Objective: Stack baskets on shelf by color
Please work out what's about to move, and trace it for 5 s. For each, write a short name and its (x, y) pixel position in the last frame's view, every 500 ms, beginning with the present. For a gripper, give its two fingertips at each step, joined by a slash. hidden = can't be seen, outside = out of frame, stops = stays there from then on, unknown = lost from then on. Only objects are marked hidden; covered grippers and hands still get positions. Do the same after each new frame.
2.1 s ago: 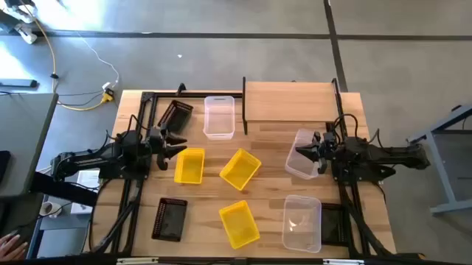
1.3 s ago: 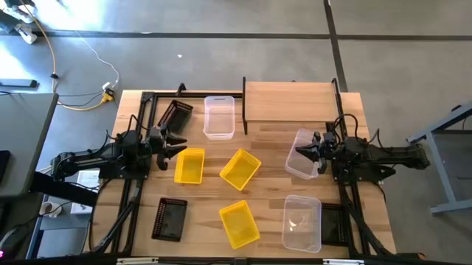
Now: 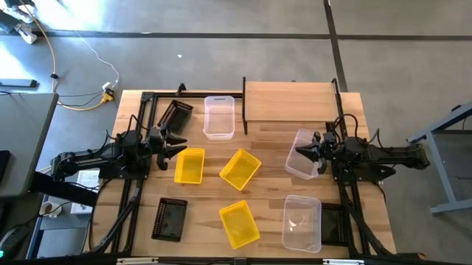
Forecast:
robot's right gripper: (295, 150)/(295, 150) (295, 150)/(295, 150) (295, 150)/(295, 150) (299, 146)/(299, 146) (305, 140)/(305, 140) (298, 173)/(298, 173) (302, 207)/(302, 207) (304, 228)/(305, 227) (308, 245)/(308, 238) (308, 255)/(308, 247) (305, 257)/(305, 249)

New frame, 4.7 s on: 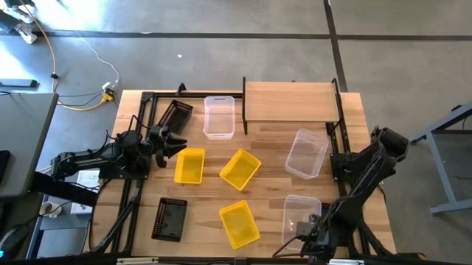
clear plastic bin: (302, 224) (302, 223) (302, 224) (299, 234) (292, 215) (291, 169) (315, 110) (329, 85) (327, 91) (324, 96) (324, 94)
robot's right gripper: (307, 255)/(307, 248) (306, 256)/(306, 249) (307, 254)/(307, 249) (305, 263)/(305, 263) (288, 255)/(288, 255) (287, 195)/(287, 195) (308, 138)/(308, 138) (323, 112)/(323, 112) (326, 122)/(326, 122) (326, 121)/(326, 121) (325, 117)/(325, 117)

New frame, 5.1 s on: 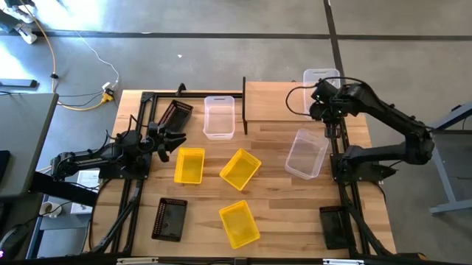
robot's left gripper: (186, 135)/(187, 139) (186, 135)/(187, 139) (186, 135)/(186, 139) (186, 135)/(186, 139) (186, 135)/(187, 139) (186, 135)/(186, 139) (186, 135)/(187, 139) (186, 134)/(186, 138) (184, 135)/(184, 139) (181, 133)/(183, 136) (173, 145)/(178, 146)
robot's right gripper: (325, 118)/(325, 118) (329, 120)/(329, 120) (327, 118)/(327, 118) (328, 118)/(328, 115) (329, 117)/(329, 114) (330, 117)/(331, 111) (331, 118)/(332, 113) (324, 111)/(328, 107) (304, 116)/(308, 113) (281, 121)/(284, 118) (280, 127)/(282, 122)

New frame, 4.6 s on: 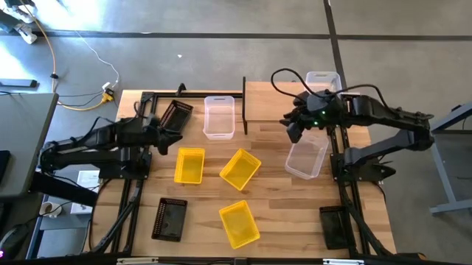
yellow basket: (190, 166) (190, 166) (190, 166) (190, 166) (192, 165) (203, 160) (213, 155) (220, 150) (222, 146) (226, 150) (226, 149)
robot's left gripper: (181, 135)/(183, 137) (173, 147)/(177, 148) (174, 154)/(179, 155) (174, 158)/(180, 159) (184, 161)/(186, 161) (194, 158)/(194, 158) (206, 149)/(206, 149) (212, 138)/(212, 138) (213, 139)/(213, 139) (218, 142)/(218, 142) (218, 142)/(218, 142)
robot's right gripper: (280, 121)/(283, 117) (280, 128)/(283, 123) (282, 130)/(284, 125) (282, 130)/(285, 125) (278, 138)/(279, 132) (260, 157)/(260, 151) (239, 165)/(238, 158) (232, 159)/(231, 152) (229, 169)/(228, 163) (225, 174)/(224, 168) (226, 171)/(225, 166)

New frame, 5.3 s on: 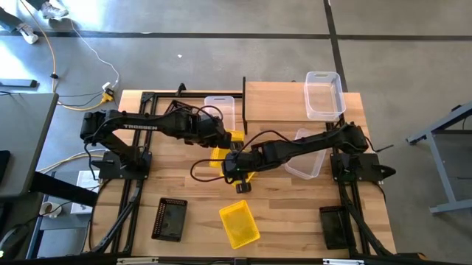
yellow basket: (226, 149) (236, 148) (242, 146) (247, 144) (253, 142) (272, 119) (298, 93) (286, 87) (265, 95) (261, 98) (260, 99)
robot's left gripper: (218, 143)/(218, 143) (227, 143)/(227, 143) (228, 142)/(229, 142) (226, 140)/(231, 141) (232, 119)/(236, 121) (228, 107)/(231, 111) (227, 107)/(230, 111) (227, 105)/(230, 110) (223, 107)/(227, 111) (213, 107)/(217, 111) (208, 102)/(213, 106)
robot's right gripper: (228, 172)/(227, 166) (234, 170)/(233, 165) (235, 166)/(235, 166) (240, 164)/(240, 164) (247, 157)/(247, 157) (253, 141)/(253, 141) (282, 111)/(282, 111) (274, 107)/(274, 107) (261, 114)/(261, 114) (259, 116)/(259, 116) (257, 116)/(257, 116)

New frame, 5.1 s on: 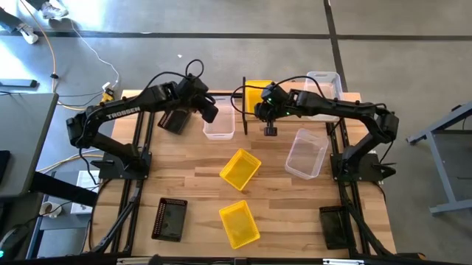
robot's left gripper: (207, 102)/(212, 105) (206, 101)/(211, 104) (207, 102)/(212, 106) (204, 100)/(209, 103) (183, 101)/(188, 103) (169, 97)/(175, 99) (169, 100)/(175, 101) (176, 97)/(181, 98) (181, 105)/(186, 106) (179, 117)/(184, 118) (180, 121)/(186, 123)
robot's right gripper: (256, 116)/(256, 116) (257, 116)/(257, 116) (256, 116)/(256, 113) (257, 115)/(257, 111) (258, 113)/(259, 110) (262, 106)/(263, 103) (259, 104)/(261, 101) (260, 104)/(261, 101) (263, 102)/(265, 98) stops

